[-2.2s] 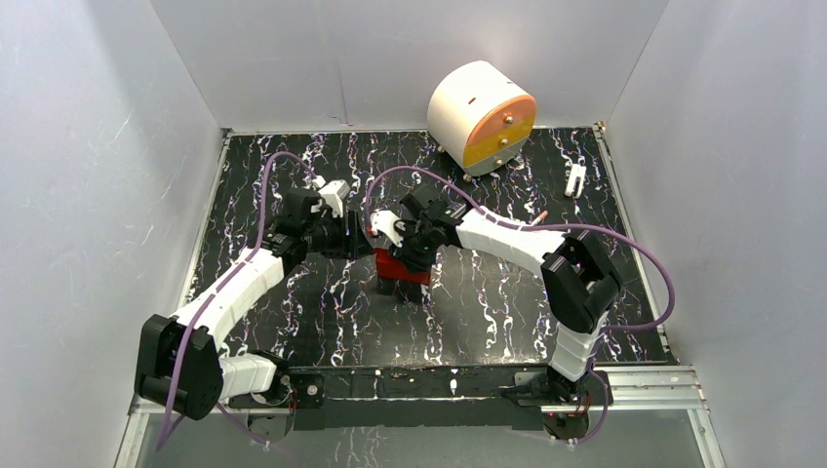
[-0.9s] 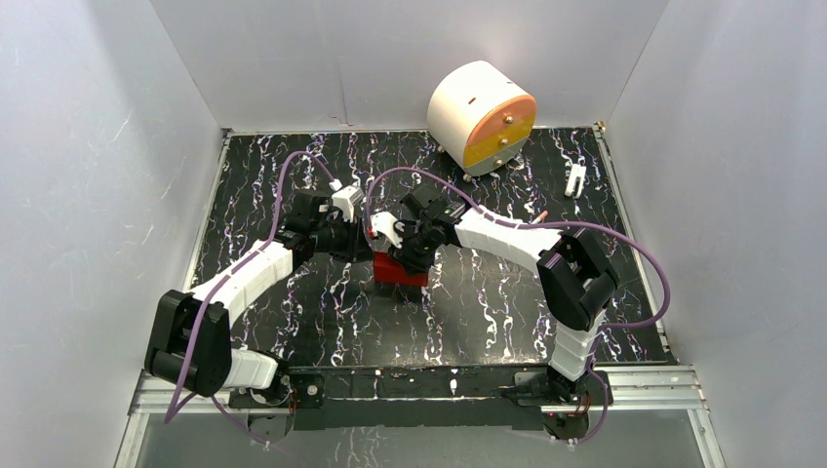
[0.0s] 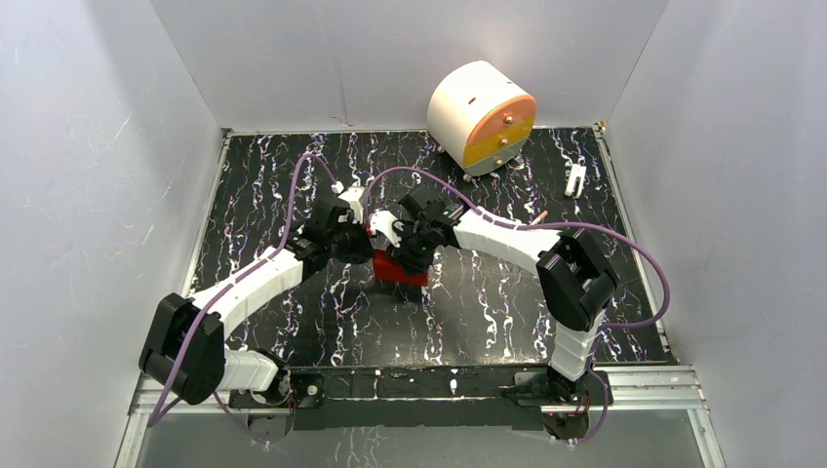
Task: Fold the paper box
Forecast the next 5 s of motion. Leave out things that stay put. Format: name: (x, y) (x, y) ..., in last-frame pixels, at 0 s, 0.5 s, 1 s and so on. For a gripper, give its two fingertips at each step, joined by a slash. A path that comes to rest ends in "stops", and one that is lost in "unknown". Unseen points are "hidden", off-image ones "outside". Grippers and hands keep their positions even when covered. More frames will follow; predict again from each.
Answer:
robot's right gripper: (406, 273)/(408, 264) (406, 273)/(408, 264) (406, 273)/(408, 263) (405, 272)/(407, 263) (406, 273)/(408, 264) (411, 257)/(424, 234) (438, 272)/(449, 262) (433, 264)/(441, 256) (439, 264)/(439, 264) stops

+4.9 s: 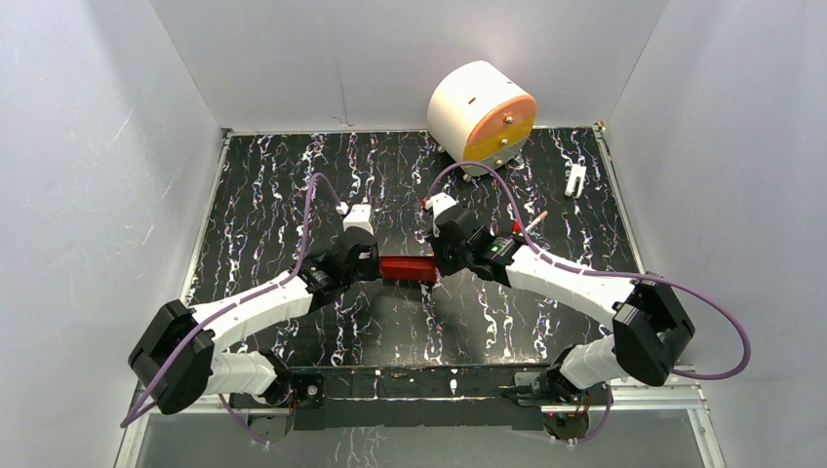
robot's right gripper: (435, 262)/(435, 262) (433, 259)/(433, 259) (431, 256)/(431, 256) (433, 257)/(433, 257) (435, 257)/(435, 257) (434, 259)/(434, 259) (429, 262)/(444, 258) (429, 244)/(447, 245) (431, 247)/(442, 249) (429, 257)/(438, 259) (433, 272)/(449, 273)

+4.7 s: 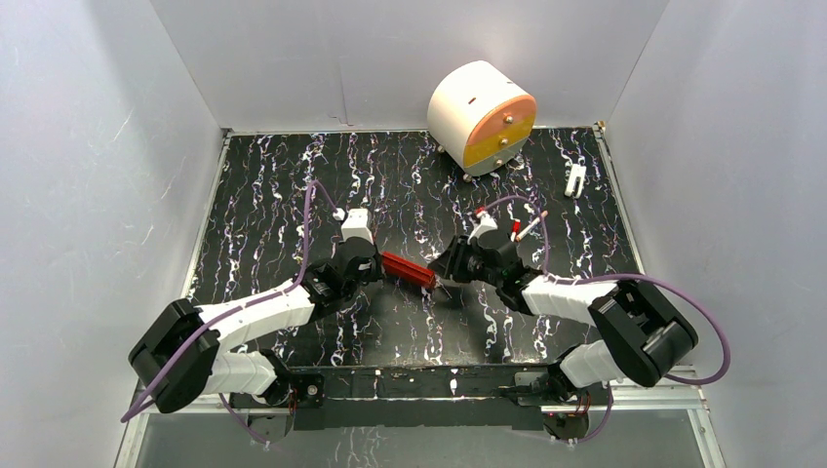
red paper box: (407, 270) (411, 265) (412, 262) (415, 262) (416, 260) (419, 258) (415, 263) (403, 275) (400, 281) stops
robot's left gripper: (382, 258)/(382, 258) (385, 262)/(385, 262) (378, 282)/(379, 282) (393, 285)/(399, 285) (399, 282)/(401, 282) (410, 273)/(410, 273) (406, 276)/(406, 276) (380, 285)/(383, 284) (368, 289)/(375, 287) (363, 281)/(370, 279) (375, 262)/(378, 262)
robot's right gripper: (429, 265)/(440, 266) (425, 255)/(443, 253) (424, 264)/(444, 240) (414, 248)/(433, 222) (413, 251)/(430, 237) (413, 254)/(424, 245) (418, 262)/(429, 253) (406, 280)/(415, 270) stops

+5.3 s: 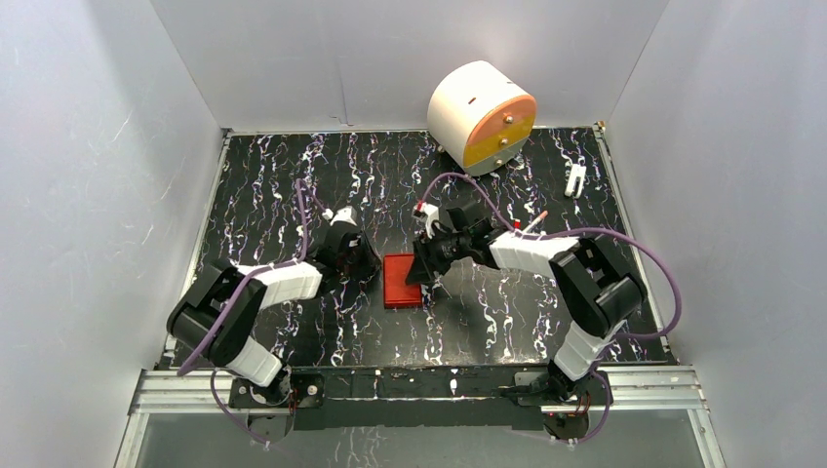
robot's left gripper: (375, 262)/(379, 261) (369, 283)/(375, 281) (379, 293)/(382, 292) (380, 291)/(382, 291) (376, 267)/(377, 267) (385, 262)/(385, 262) (386, 256)/(387, 256) (370, 280)/(372, 279) (385, 296)/(387, 296) (395, 292)/(396, 291) (380, 288)/(387, 286)
robot's right gripper: (405, 281)/(414, 272) (417, 294)/(425, 285) (420, 300)/(428, 292) (417, 270)/(442, 265) (419, 250)/(443, 249) (410, 262)/(421, 261) (411, 254)/(422, 254) (421, 266)/(437, 265) (418, 280)/(430, 280) (417, 276)/(426, 276) (421, 270)/(441, 269)

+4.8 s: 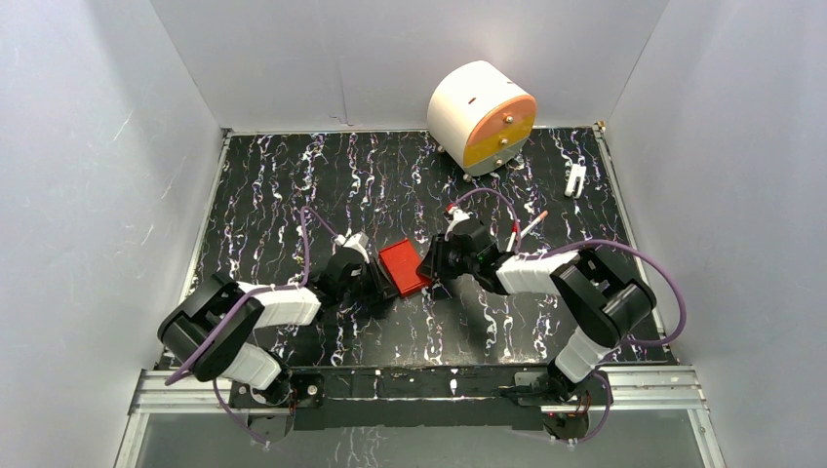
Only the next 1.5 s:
robot's left gripper: (397, 291)/(398, 291) (342, 273)/(362, 263) (281, 234)/(312, 224) (248, 250)/(285, 242)
robot's right gripper: (417, 270)/(425, 270) (456, 237)/(486, 238) (526, 232)/(567, 237) (563, 246)/(607, 253)

